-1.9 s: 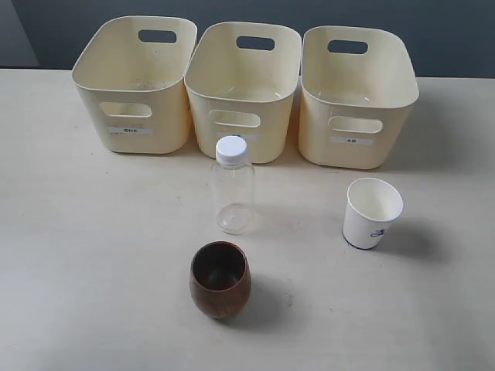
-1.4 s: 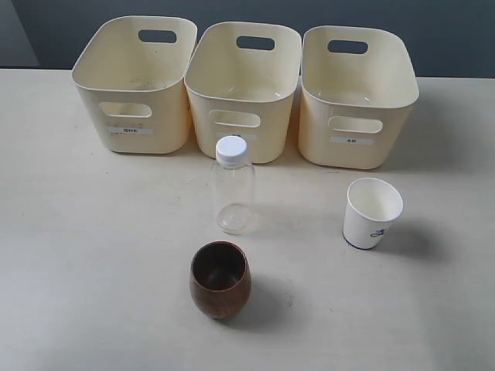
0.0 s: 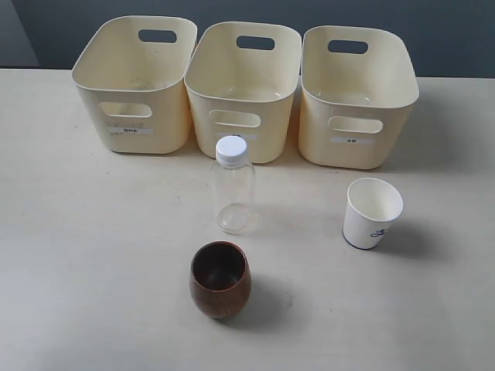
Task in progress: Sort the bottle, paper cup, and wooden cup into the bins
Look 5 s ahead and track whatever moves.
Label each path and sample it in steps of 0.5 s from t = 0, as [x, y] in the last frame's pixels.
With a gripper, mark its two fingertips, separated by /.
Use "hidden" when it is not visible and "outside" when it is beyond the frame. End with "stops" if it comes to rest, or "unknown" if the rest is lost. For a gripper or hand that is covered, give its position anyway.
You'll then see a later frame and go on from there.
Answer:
white paper cup: [371, 213] [371, 213] [371, 213] [371, 213] [371, 213] [371, 213] [371, 213] [371, 213] [371, 213] [341, 142] [303, 53]
black robot gripper: outside outside [433, 158]/[422, 131] [403, 190]/[404, 164] [381, 210]/[390, 187] [371, 215]/[381, 193] [360, 224]/[375, 207] [361, 223]/[372, 210] [362, 220]/[368, 212] [337, 151]/[341, 145] [305, 66]/[310, 60]

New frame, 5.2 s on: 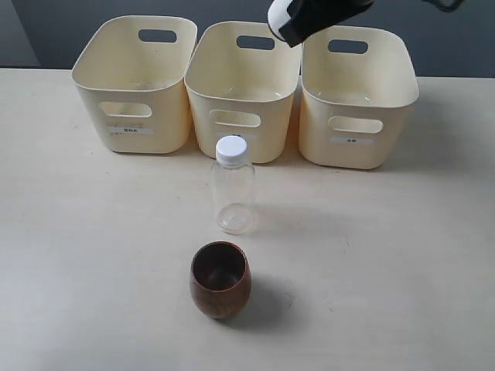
white paper cup: [288, 17] [266, 27] [265, 54] [268, 86] [268, 100] [265, 107] stops
black robot gripper: [292, 32]/[297, 26] [265, 42]/[270, 35] [260, 62]/[265, 55] [263, 86]/[268, 79] [263, 97]/[268, 90] [254, 86]/[268, 77] [226, 51]/[247, 37] [224, 123]/[242, 103] [220, 136]/[240, 114] [222, 146]/[241, 124] [222, 150]/[242, 128]

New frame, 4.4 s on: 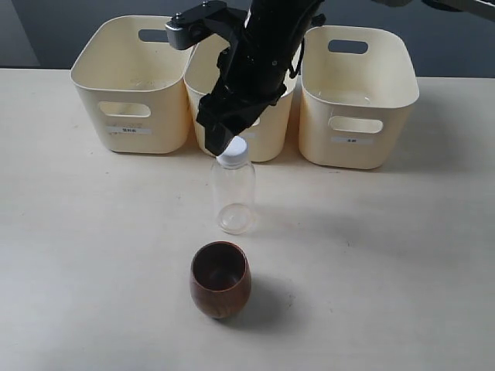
clear plastic bottle with white cap: [234, 186] [234, 186] [234, 186] [234, 186] [234, 186] [224, 189] [215, 182] [208, 160] [182, 130] [116, 60] [98, 25]
black robot gripper: [222, 145]/[241, 124] [221, 148]/[241, 126] [226, 159]/[243, 138] [226, 166]/[242, 143] [228, 164]/[238, 147] [219, 165]/[227, 149] [211, 158]/[220, 143] [206, 137]/[215, 121] [181, 105]/[191, 90] [115, 44]/[128, 30] [99, 29]/[112, 15]

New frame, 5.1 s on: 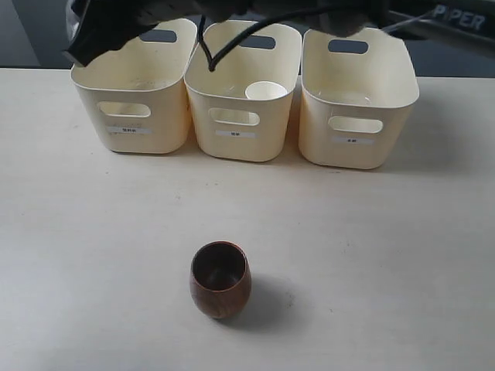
clear plastic bottle with white cap: [97, 22] [130, 60] [144, 89] [145, 93] [145, 93] [133, 101] [130, 110] [131, 114] stops
black robot gripper: [99, 29]/[112, 15] [130, 54]/[142, 40] [144, 77]/[155, 63] [145, 80]/[155, 66] [144, 81]/[156, 65] [139, 82]/[159, 60] [125, 66]/[149, 44] [151, 77]/[183, 56] [159, 164]/[195, 140] [166, 247]/[200, 221] [182, 276]/[212, 250]

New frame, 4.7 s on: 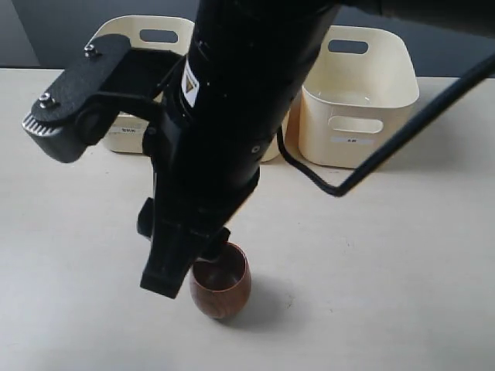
brown wooden cup: [220, 280] [220, 280] [220, 280] [220, 280] [220, 280] [220, 280] [220, 280] [220, 280] hidden [321, 64] [363, 41]
black robot gripper: [178, 269]/[210, 243] [185, 281]/[213, 255] [192, 294]/[215, 266] [198, 304]/[217, 276] [200, 306]/[218, 278] [202, 306]/[218, 282] [204, 304]/[215, 287] [207, 290]/[214, 278] [249, 204]/[256, 193] [321, 89]/[328, 78] [350, 53]/[356, 46]

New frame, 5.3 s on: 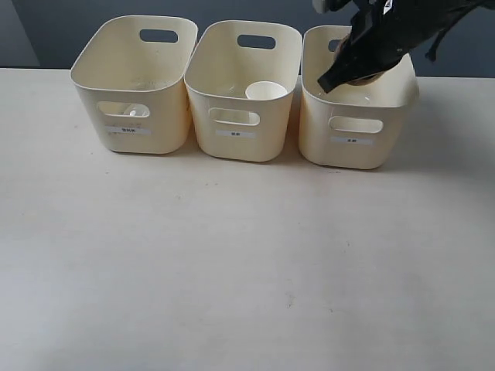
brown wooden cup: [360, 58] [356, 59] [346, 74] [340, 90] [328, 100] stops
black robot gripper: [346, 63]/[353, 56] [340, 65]/[347, 59] [329, 81]/[336, 75] [324, 95]/[332, 88] [319, 97]/[329, 90] [326, 44]/[339, 36] [368, 27]/[377, 16] outside outside outside outside

